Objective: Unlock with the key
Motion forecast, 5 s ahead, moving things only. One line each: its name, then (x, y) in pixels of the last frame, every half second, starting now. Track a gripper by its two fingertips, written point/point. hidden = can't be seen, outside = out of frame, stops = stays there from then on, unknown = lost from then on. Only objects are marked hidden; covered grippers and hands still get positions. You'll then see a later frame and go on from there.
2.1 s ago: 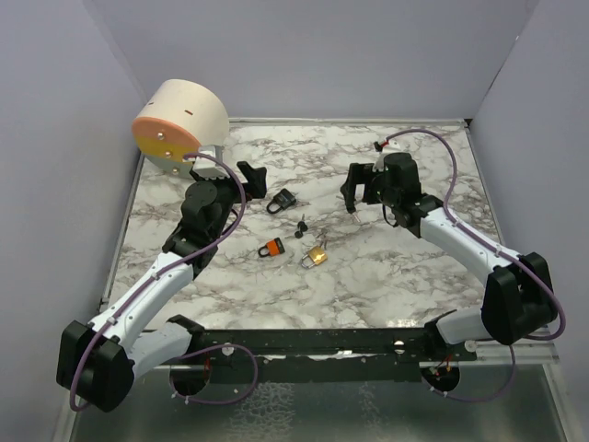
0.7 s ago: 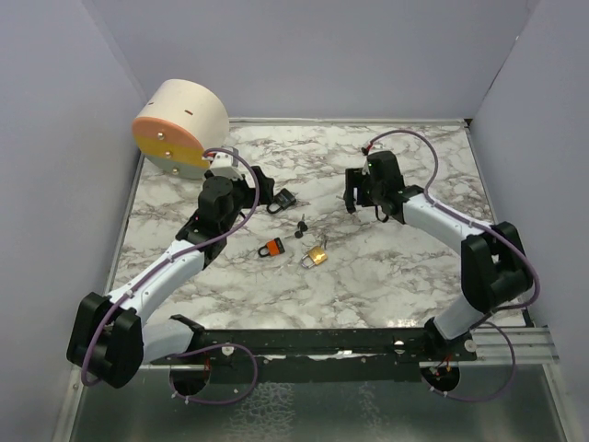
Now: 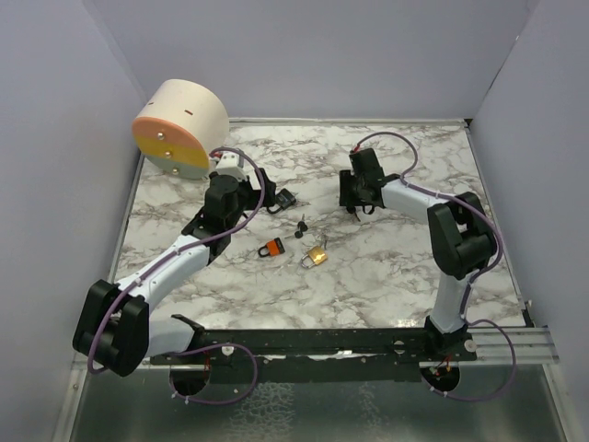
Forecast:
black-headed keys on a ring: (352, 211) (351, 209) (352, 207) (353, 206) (353, 211) (353, 212) (353, 212) (353, 210) (351, 201) (348, 190) (346, 189)
robot's left gripper: (245, 185)/(274, 184) (246, 186)/(275, 185) (249, 186)/(277, 185) (267, 183)/(292, 185) (268, 183)/(293, 185) (268, 183)/(293, 185) (268, 184)/(293, 186) (268, 184)/(293, 186) (282, 187)/(304, 192) (315, 197)/(333, 206) (329, 204)/(343, 211)
robot's right gripper: (340, 201)/(355, 201) (345, 199)/(349, 199) (352, 202)/(353, 202) (348, 185)/(365, 184) (342, 204)/(360, 202) (343, 207)/(361, 205) (346, 209)/(359, 208) (349, 208)/(355, 207) (350, 196)/(356, 196) (346, 185)/(351, 187) (345, 182)/(351, 184)

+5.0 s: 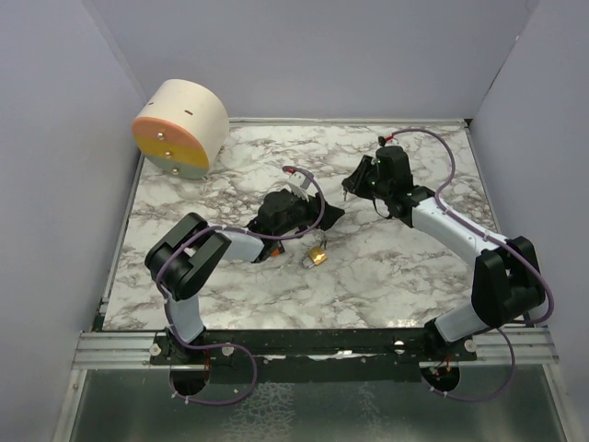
black-headed keys on a ring: (346, 189) (345, 189) (345, 188) (345, 188) (347, 186) (333, 181) (335, 184) (332, 196) (336, 197) (336, 187) (338, 187)
robot's left gripper: (329, 203)/(344, 211) (339, 196)/(351, 202) (341, 196)/(350, 200) (342, 194)/(348, 197) (345, 195)/(345, 195) (319, 185)/(319, 185) (322, 192)/(322, 192) (322, 200)/(322, 200) (325, 200)/(325, 200) (326, 186)/(326, 186) (328, 189)/(328, 189)
robot's right gripper: (345, 182)/(350, 184) (344, 184)/(349, 186) (344, 183)/(349, 184) (344, 183)/(349, 185) (343, 179)/(352, 182) (357, 173)/(370, 174) (348, 177)/(359, 175) (340, 183)/(350, 179) (338, 188)/(348, 185) (344, 185)/(355, 183) (348, 177)/(358, 174)

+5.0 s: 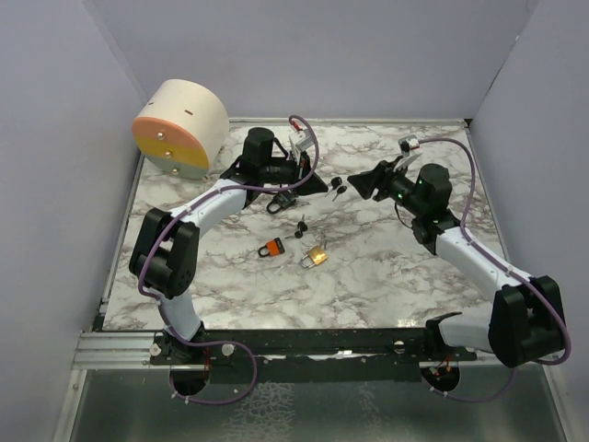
black-headed keys on a ring: (338, 187) (339, 190) (340, 192) (341, 194) (342, 195) (343, 197) (342, 202) (340, 206) (340, 207) (344, 214) (347, 219)
robot's left gripper: (327, 188)/(328, 188) (330, 190)/(330, 190) (331, 191)/(331, 191) (332, 191)/(332, 192) (331, 184)/(334, 192) (308, 174)/(316, 181) (320, 181)/(326, 190) (327, 188)/(331, 197) (332, 200)/(333, 202) (335, 204)/(335, 205) (340, 211)/(340, 211)
robot's right gripper: (348, 177)/(359, 174) (339, 181)/(347, 176) (337, 181)/(342, 178) (337, 182)/(339, 180) (338, 183)/(339, 182) (342, 184)/(343, 184) (340, 189)/(341, 188) (338, 191)/(339, 191) (338, 192)/(339, 191) (339, 192)/(340, 191) (342, 188)/(345, 184)

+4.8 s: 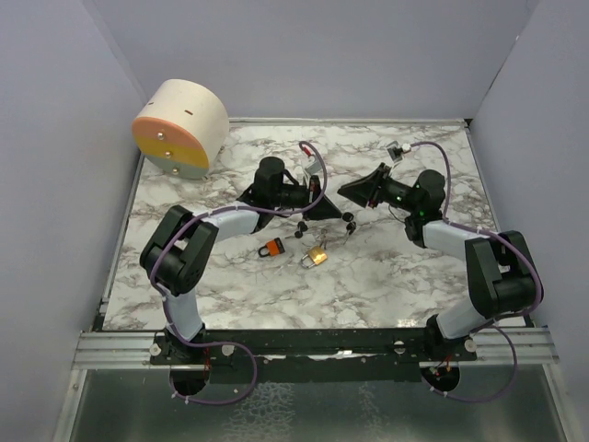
black-headed keys on a ring: (349, 225) (345, 211) (347, 200) (352, 203) (354, 205) (357, 204) (365, 202) (367, 201) stops
robot's left gripper: (340, 213)/(340, 213) (337, 202)/(337, 202) (338, 195)/(338, 195) (344, 200)/(344, 200) (347, 199)/(347, 199) (345, 198)/(350, 199) (315, 190)/(324, 191) (299, 182)/(322, 185) (274, 196)/(301, 204) (266, 196)/(291, 206) (274, 197)/(298, 208)
robot's right gripper: (339, 190)/(341, 187) (348, 191)/(351, 188) (352, 187)/(354, 185) (351, 189)/(352, 189) (350, 191)/(351, 191) (352, 192)/(352, 192) (363, 186)/(363, 186) stops

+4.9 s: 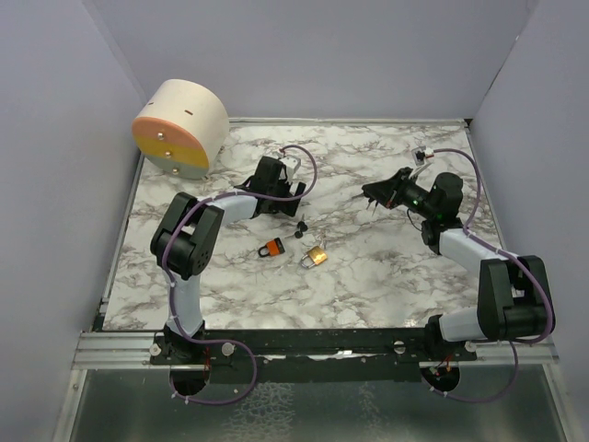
black-headed keys on a ring: (369, 198) (368, 199) (368, 199) (368, 199) (367, 196) (365, 192) (358, 192) (354, 193) stops
black padlock: (282, 201) (282, 201) (283, 203) (287, 204) (301, 203) (318, 200) (323, 196) stops
robot's left gripper: (272, 196)/(297, 207) (278, 198)/(299, 207) (278, 199)/(296, 207) (278, 200)/(292, 206) (295, 195)/(308, 204) (314, 196)/(324, 210) (321, 188)/(331, 204) (323, 192)/(332, 208) (325, 193)/(333, 210) (325, 192)/(333, 209) (324, 188)/(333, 205)
robot's right gripper: (364, 186)/(365, 186) (364, 187)/(365, 187) (364, 187)/(365, 187) (363, 186)/(364, 186) (364, 184)/(365, 184) (361, 180)/(362, 180) (352, 180)/(353, 179) (348, 182)/(349, 181) (346, 181)/(347, 181) stops

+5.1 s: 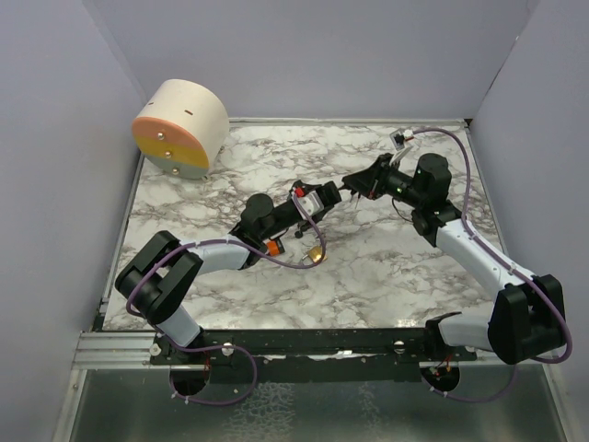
black-headed keys on a ring: (351, 190) (348, 182) (343, 177) (343, 174) (343, 173) (344, 174) (346, 178) (346, 181) stops
black padlock: (327, 195) (329, 188) (327, 183) (326, 180) (327, 180) (329, 181) (332, 184) (333, 188) stops
robot's left gripper: (324, 187)/(333, 204) (326, 179)/(336, 196) (321, 176)/(333, 190) (320, 174)/(333, 188) (323, 174)/(335, 188) (321, 173)/(334, 187) (326, 178)/(338, 191) (330, 182)/(341, 195) stops
robot's right gripper: (343, 178)/(344, 178) (341, 171)/(342, 170) (335, 164)/(337, 164) (335, 161)/(336, 161) (337, 161)/(338, 160) (336, 159)/(337, 159) (338, 164)/(340, 164) (338, 169)/(339, 168) (339, 169)/(340, 169) (335, 170)/(336, 170) (334, 172)/(335, 172)

